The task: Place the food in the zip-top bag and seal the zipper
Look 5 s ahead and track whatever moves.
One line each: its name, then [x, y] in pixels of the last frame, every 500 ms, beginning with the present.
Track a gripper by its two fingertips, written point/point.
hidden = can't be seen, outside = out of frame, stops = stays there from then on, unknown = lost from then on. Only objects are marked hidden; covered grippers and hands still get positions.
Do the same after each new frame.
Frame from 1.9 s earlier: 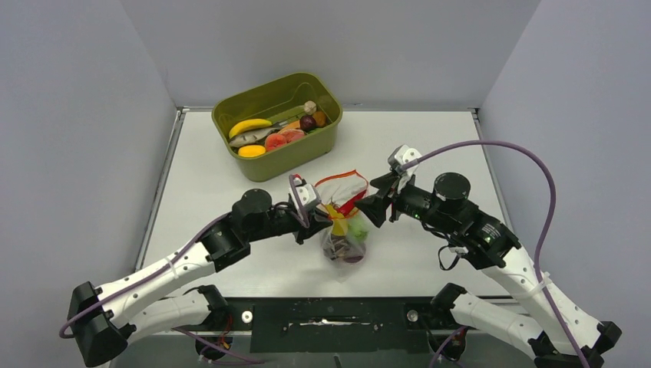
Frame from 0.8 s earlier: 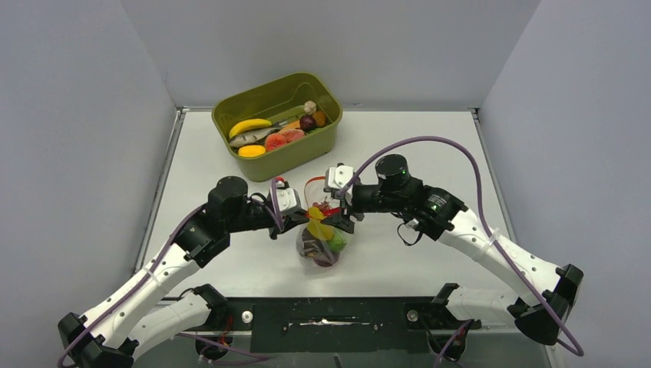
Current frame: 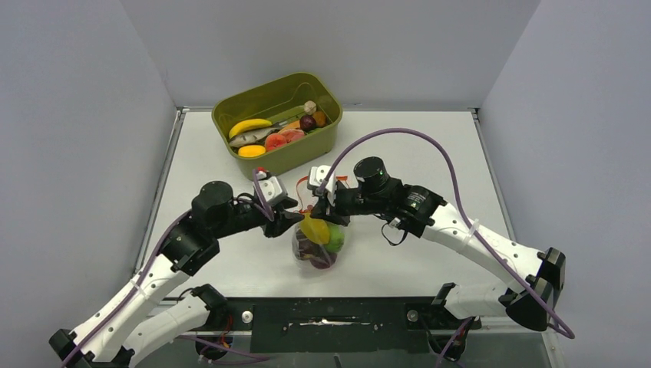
clear zip-top bag with red zipper and toy food: [321, 225] [325, 226] [326, 227] [322, 231] [322, 239] [322, 243] stops
robot's left gripper: [298, 203]/[304, 215] [297, 204]/[307, 218] [307, 207]/[311, 212] [309, 214]/[309, 215] [308, 222]/[308, 224] [307, 226]/[308, 228] [309, 228]/[309, 230] [307, 228]/[308, 230] [307, 222]/[310, 232] [313, 216]/[315, 225] [313, 221]/[313, 223]
robot's right gripper: [311, 214]/[311, 211] [322, 203]/[324, 200] [323, 209]/[323, 206] [320, 214]/[326, 197] [314, 219]/[314, 197] [310, 232]/[306, 211] [305, 229]/[302, 213] [313, 224]/[312, 219] stops

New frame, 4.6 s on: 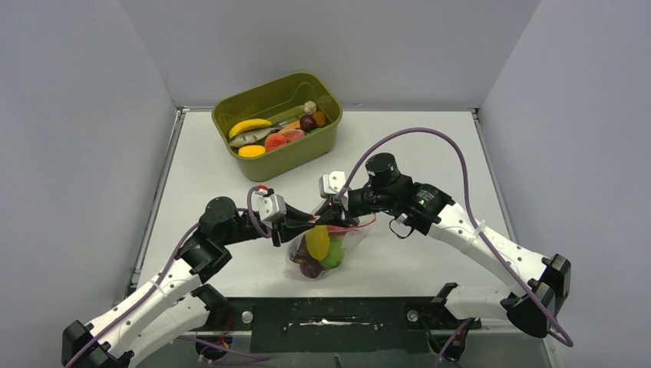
clear zip-top bag with red zipper and toy food: [323, 246] [323, 246] [334, 241] [337, 241] [332, 240] [328, 241] stops
robot's left gripper: [314, 217]/[315, 223] [312, 221]/[313, 224] [308, 216]/[309, 218] [307, 199]/[313, 220] [309, 198]/[315, 221] [310, 210]/[310, 212] [302, 207]/[303, 210] [294, 206]/[294, 208] [288, 205]/[288, 207] [282, 204]/[283, 206] [283, 209]/[283, 212]
robot's right gripper: [315, 221]/[315, 217] [315, 223]/[314, 218] [334, 216]/[334, 211] [333, 215]/[333, 210] [326, 215]/[326, 211] [324, 216]/[324, 212] [330, 216]/[330, 212] [344, 218]/[344, 213] [362, 222]/[362, 217] [375, 225]/[376, 221] [379, 227]/[380, 223]

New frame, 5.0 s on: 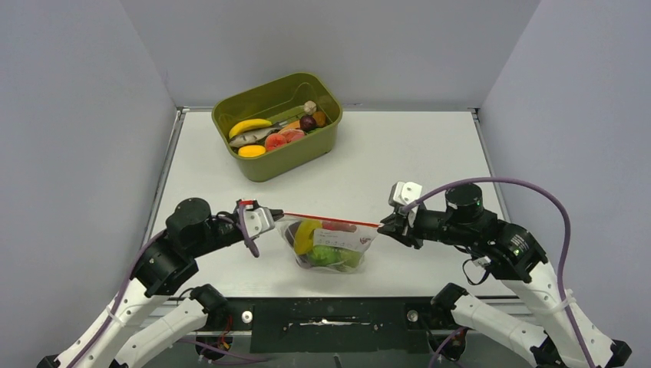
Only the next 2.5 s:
clear zip-top bag with red zipper and toy food: [328, 242] [331, 253] [347, 230] [379, 200] [391, 192] [391, 192]
robot's left gripper: [282, 210]/[283, 213] [278, 205]/[286, 218] [269, 191]/[286, 212] [263, 188]/[283, 210] [252, 183]/[278, 195] [235, 169]/[263, 173]
robot's right gripper: [379, 227]/[380, 223] [367, 223]/[370, 220] [390, 192]/[393, 190] [424, 172]/[430, 171] [412, 164]/[443, 161] [411, 155]/[440, 155]

